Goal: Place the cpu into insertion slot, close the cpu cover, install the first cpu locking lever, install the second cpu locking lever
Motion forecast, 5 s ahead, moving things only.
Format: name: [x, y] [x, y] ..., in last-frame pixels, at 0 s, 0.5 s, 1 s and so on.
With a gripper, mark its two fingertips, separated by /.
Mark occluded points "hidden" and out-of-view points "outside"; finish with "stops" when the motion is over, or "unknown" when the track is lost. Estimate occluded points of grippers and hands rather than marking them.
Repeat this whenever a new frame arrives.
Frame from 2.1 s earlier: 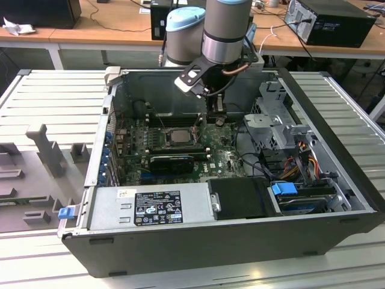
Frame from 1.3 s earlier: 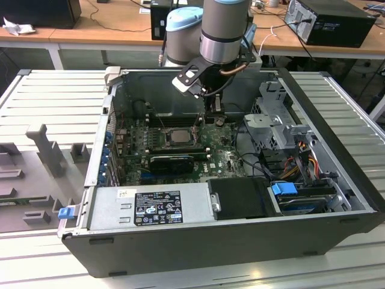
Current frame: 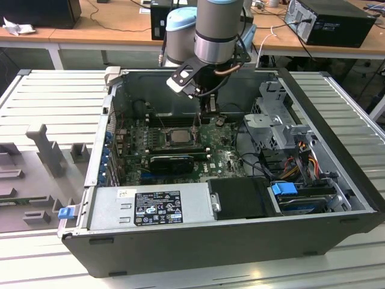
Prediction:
metal CPU socket cover: [195, 126] [187, 130] [181, 135] stops
gripper: [204, 123]/[204, 123] [201, 124]/[201, 123] [198, 124]/[198, 124] [196, 124]/[196, 124] [194, 125]/[194, 125] [193, 127]/[193, 127] [189, 128]/[189, 128] [186, 129]/[185, 128] [182, 129]/[182, 129] stops

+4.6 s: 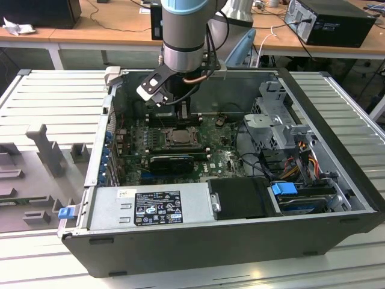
gripper: [181, 129]/[181, 129] [180, 128]/[180, 128] [180, 127]/[180, 127] [180, 126]/[180, 126] [180, 125]/[180, 125] [180, 124]/[180, 124] [180, 124]/[180, 124] [180, 123]/[180, 123] [181, 122]/[181, 122] [181, 120]/[181, 120] [181, 118]/[181, 117]

